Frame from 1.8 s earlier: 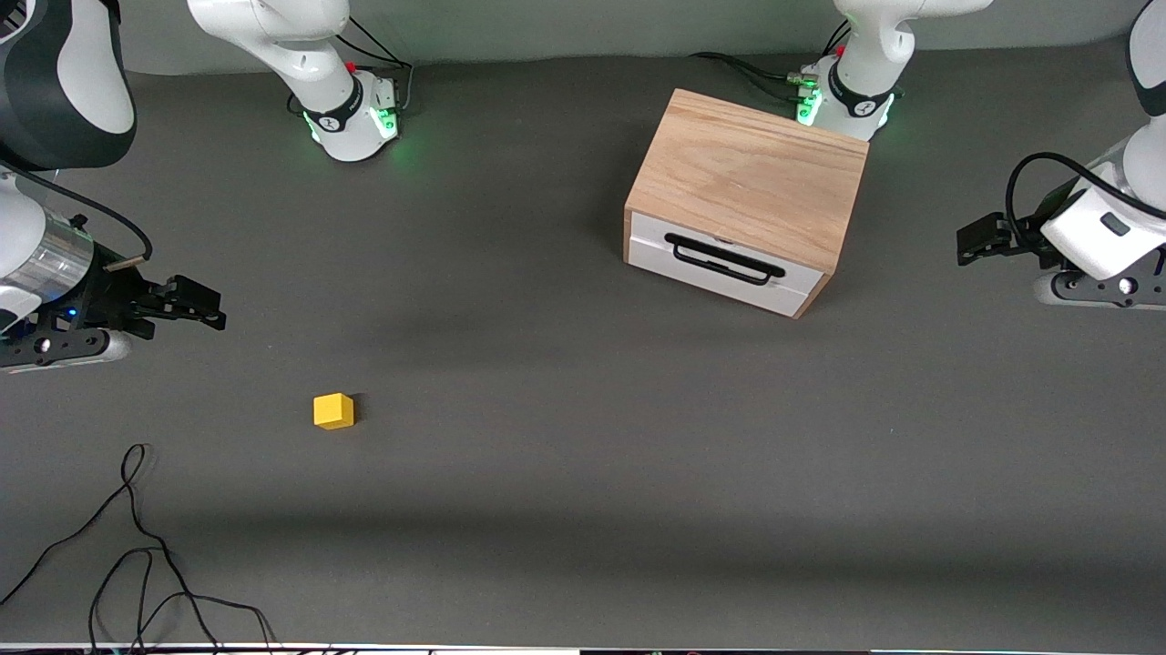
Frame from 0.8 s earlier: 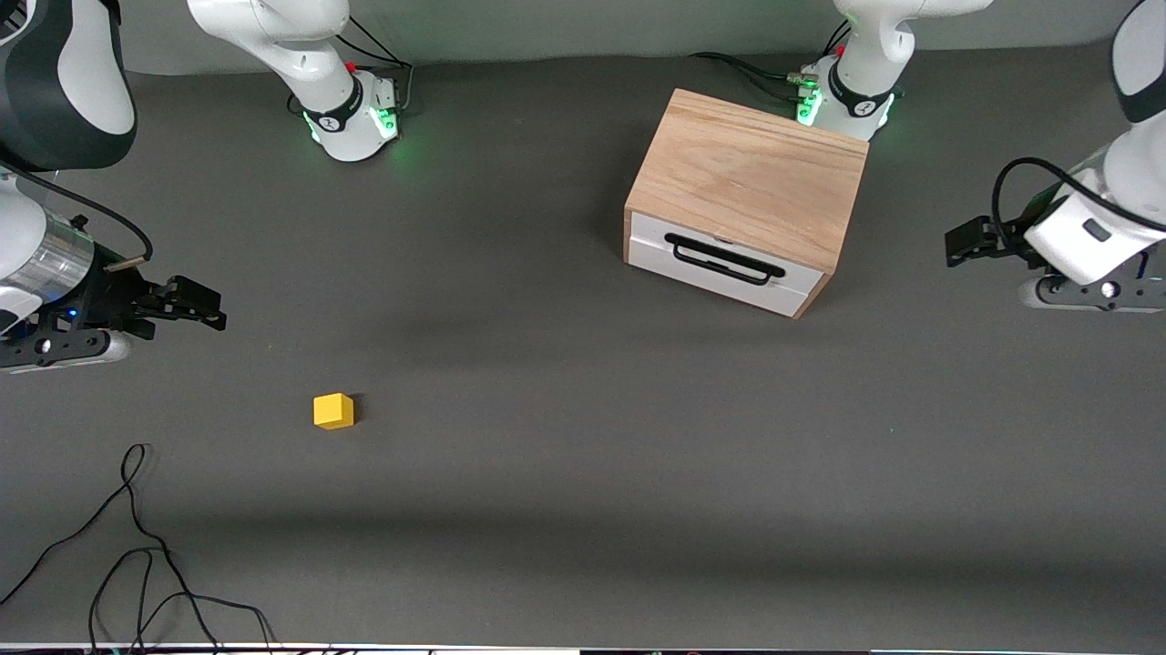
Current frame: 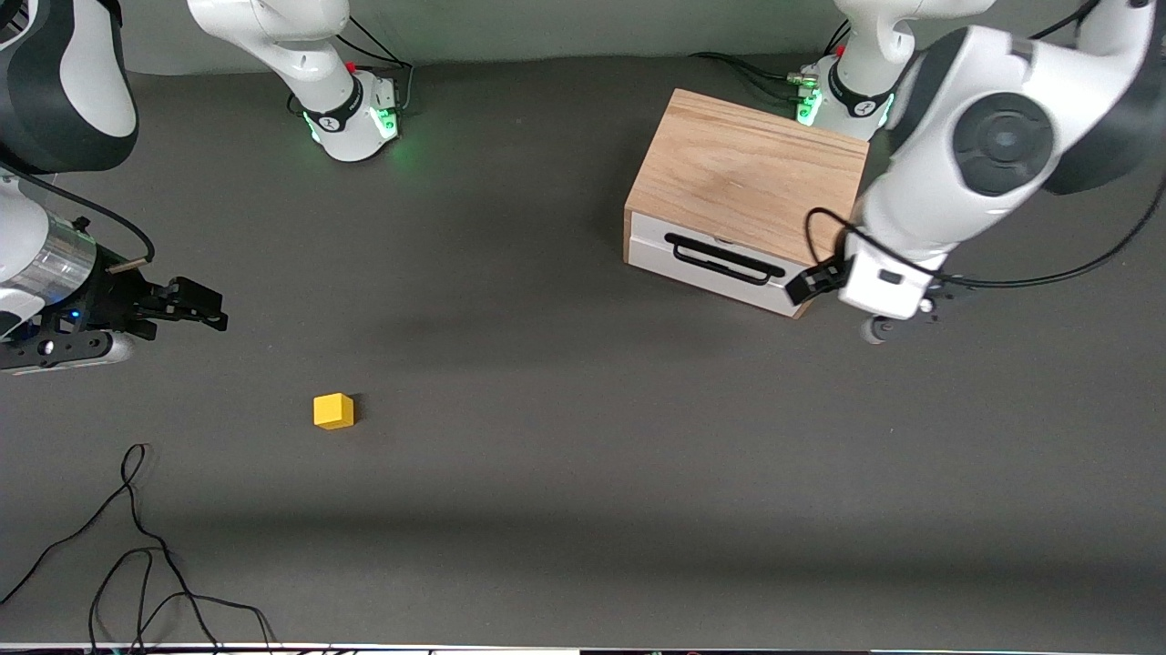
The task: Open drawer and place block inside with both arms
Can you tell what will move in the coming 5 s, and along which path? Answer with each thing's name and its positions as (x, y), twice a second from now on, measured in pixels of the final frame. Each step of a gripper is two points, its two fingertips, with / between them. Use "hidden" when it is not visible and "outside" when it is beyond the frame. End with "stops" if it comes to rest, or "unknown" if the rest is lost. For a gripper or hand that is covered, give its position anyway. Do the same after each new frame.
white-fronted wooden drawer: (734, 217) (734, 217) (734, 217) (734, 217) (734, 217) (734, 217) (734, 217) (734, 217) (732, 226) (724, 250) (714, 283)
robot's left gripper: (799, 295)/(859, 266) (728, 288)/(766, 239) (719, 277)/(747, 223) (707, 306)/(728, 253) (708, 319)/(727, 269) (711, 310)/(731, 262) (708, 311)/(728, 263) (706, 314)/(726, 266) (699, 327)/(720, 280) (690, 358)/(711, 311) (676, 396)/(697, 348)
robot's right gripper: (158, 333)/(223, 325) (158, 333)/(224, 325) (159, 333)/(224, 325) (161, 333)/(226, 325) (161, 333)/(226, 324) (162, 333)/(226, 324) (165, 336)/(229, 328) (179, 352)/(241, 344) (196, 373)/(256, 366) (223, 396)/(280, 389) (243, 411)/(297, 404)

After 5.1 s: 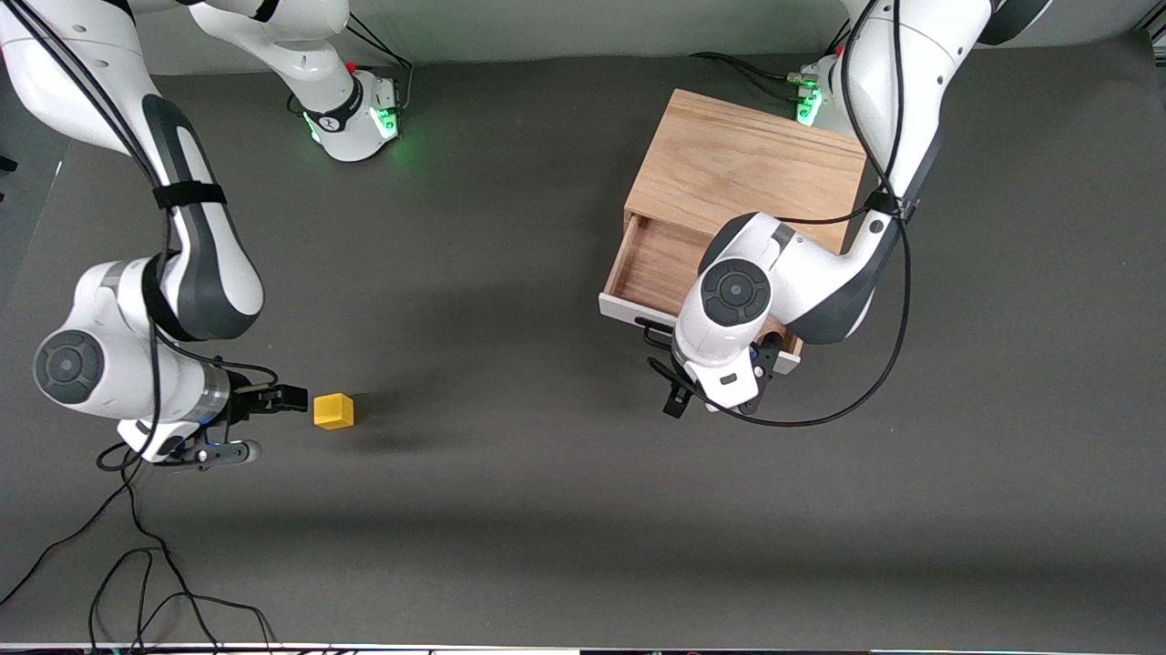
yellow block: (333, 411) (333, 411) (333, 411) (333, 411) (333, 411) (333, 411) (333, 411) (333, 411) (333, 408) (335, 399) (406, 365)
robot's left gripper: (676, 400)/(697, 352) (676, 408)/(697, 360) (669, 438)/(691, 390) (784, 405)/(821, 356) (889, 329)/(950, 294) (926, 286)/(997, 267) (964, 276)/(1039, 268) (990, 261)/(1068, 265) (983, 261)/(1061, 266) (960, 260)/(1038, 268) (966, 260)/(1044, 266)
robot's right gripper: (249, 413)/(302, 406) (262, 421)/(314, 413) (276, 421)/(326, 413) (285, 421)/(334, 414) (299, 421)/(347, 417) (306, 417)/(352, 413) (307, 417)/(352, 413) (317, 419)/(344, 417) (318, 417)/(345, 415) (313, 410)/(342, 411) (382, 373)/(415, 379)

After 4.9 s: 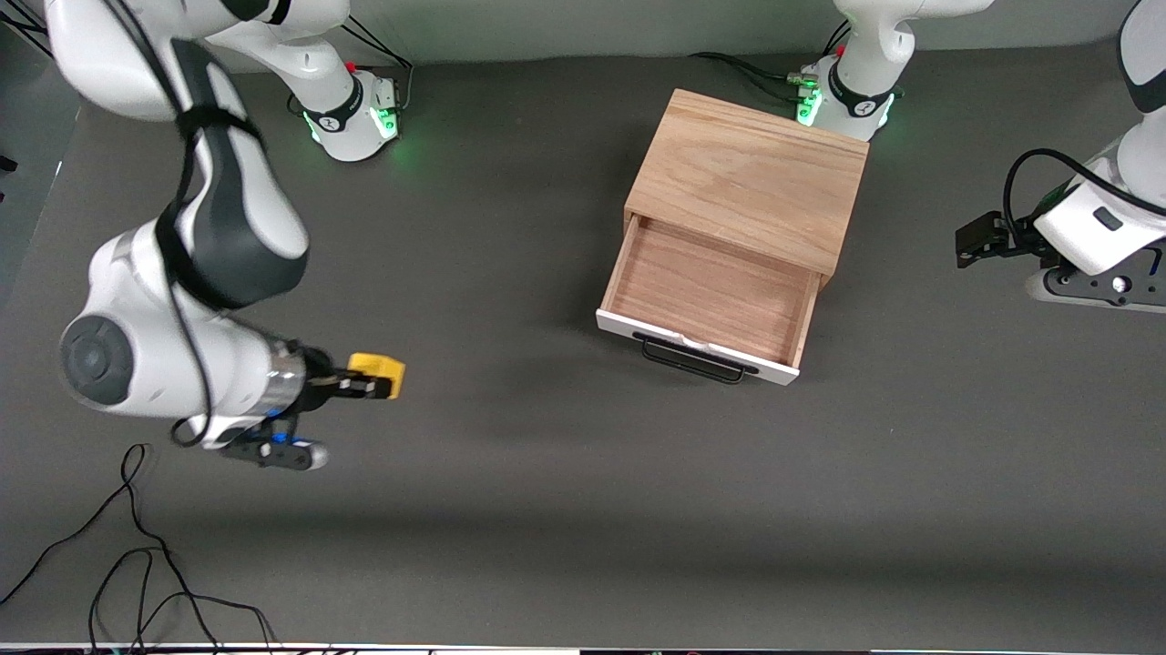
yellow block: (375, 377) (517, 323) (658, 271) (672, 274) (686, 276) stops
robot's left gripper: (964, 260)/(1042, 267) (974, 257)/(1053, 263) (979, 255)/(1058, 261) stops
robot's right gripper: (354, 384)/(386, 388) (497, 327)/(531, 335) (640, 277)/(675, 282) (660, 293)/(691, 300) (678, 284)/(707, 292) (681, 277)/(710, 285) (671, 276)/(721, 288) (626, 290)/(681, 306) (459, 344)/(520, 357) (232, 361)/(291, 373) (129, 322)/(190, 328)

